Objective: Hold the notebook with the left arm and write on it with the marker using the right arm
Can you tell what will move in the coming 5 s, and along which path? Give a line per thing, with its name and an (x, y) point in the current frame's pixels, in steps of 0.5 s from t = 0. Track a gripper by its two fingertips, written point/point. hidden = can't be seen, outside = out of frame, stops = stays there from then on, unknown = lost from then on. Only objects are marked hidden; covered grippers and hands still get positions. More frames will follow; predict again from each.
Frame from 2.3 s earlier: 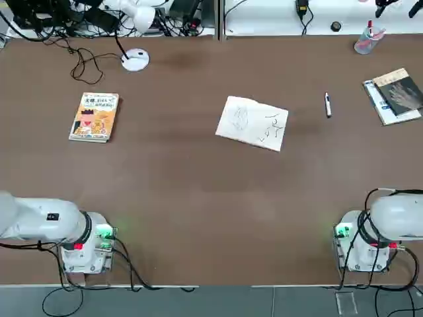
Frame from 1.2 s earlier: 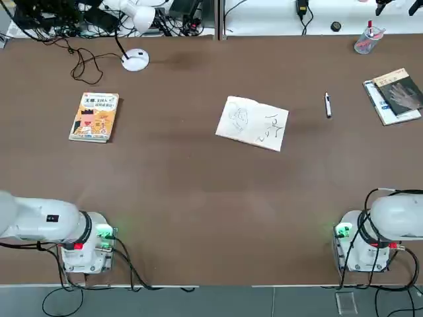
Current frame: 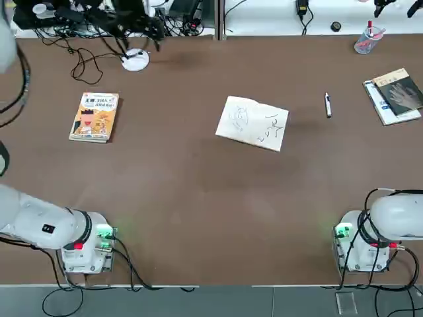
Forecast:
left gripper: (127, 48)/(159, 51) (157, 62)/(187, 63) (180, 75)/(208, 75) (191, 85)/(217, 85) (199, 94)/(224, 94) (202, 99)/(226, 100) (204, 103)/(227, 105) (209, 106)/(231, 107) (214, 109)/(236, 110) stops
right gripper: (376, 17)/(409, 17) (375, 22)/(408, 22) (371, 26)/(405, 26) stops

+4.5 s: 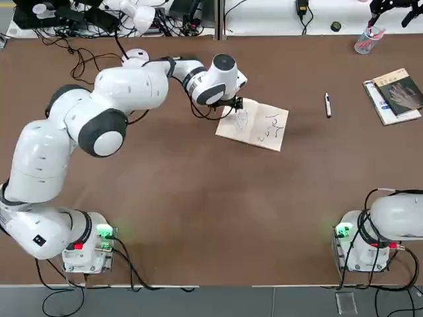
right gripper: (369, 26)/(403, 26) (369, 26)/(403, 26) (369, 26)/(403, 26) (369, 26)/(402, 26) (369, 26)/(402, 26) (368, 29)/(399, 29) (366, 35)/(396, 35) (361, 44)/(391, 43) (353, 51)/(381, 50) (344, 60)/(370, 59) (337, 72)/(361, 70)

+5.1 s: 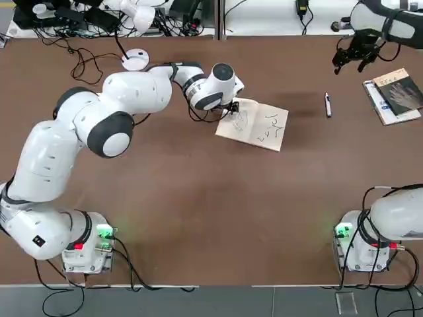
right gripper: (336, 74)/(360, 72) (331, 79)/(354, 77) (327, 87)/(349, 85) (326, 97)/(346, 95) (324, 101)/(344, 100) (321, 103)/(341, 102) stops

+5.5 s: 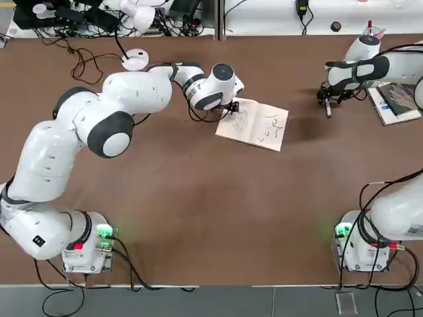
white marker with dark cap: (328, 105) (328, 105) (330, 105) (330, 105) (329, 105) (325, 103) (314, 94) (305, 83) (295, 79) (281, 88) (278, 100)
right gripper: (320, 104)/(338, 104) (324, 106)/(334, 105) (326, 105)/(333, 104) (328, 104)/(333, 104) (327, 103)/(332, 103) (323, 102)/(328, 103) (310, 94)/(316, 96) (299, 84)/(304, 87) (287, 80)/(290, 85) (271, 89)/(274, 95) (267, 101)/(270, 106)

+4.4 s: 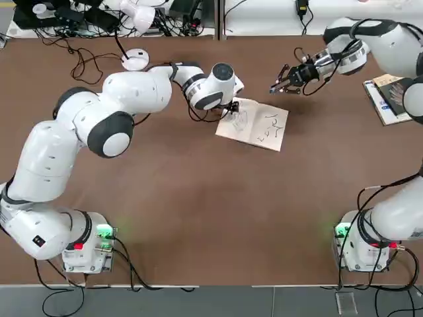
white marker with dark cap: (282, 85) (277, 100) (282, 102) (286, 103) (286, 107) (278, 113) (274, 115) (273, 116) (271, 117) (271, 119) (273, 121)
right gripper: (272, 87)/(275, 92) (266, 101)/(269, 106) (271, 103)/(273, 107) (276, 105)/(278, 109) (275, 108)/(277, 112) (267, 114)/(269, 118) (263, 117)/(265, 122) (262, 117)/(264, 123) (260, 118)/(262, 123) (261, 120)/(263, 125) (262, 122)/(264, 127)

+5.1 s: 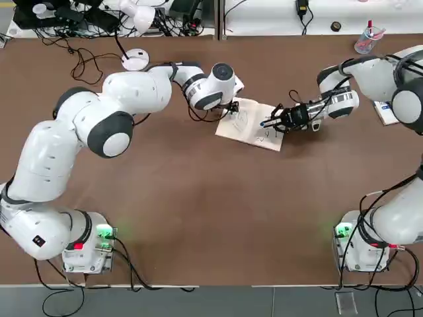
white marker with dark cap: (273, 122) (274, 122) (274, 124) (274, 124) (274, 125) (274, 126) (274, 128) stops
right gripper: (262, 122)/(264, 127) (262, 123)/(264, 127) (264, 124)/(266, 129) (264, 125)/(266, 129) (264, 126)/(266, 131) (264, 127)/(266, 132) (264, 128)/(266, 133) stops

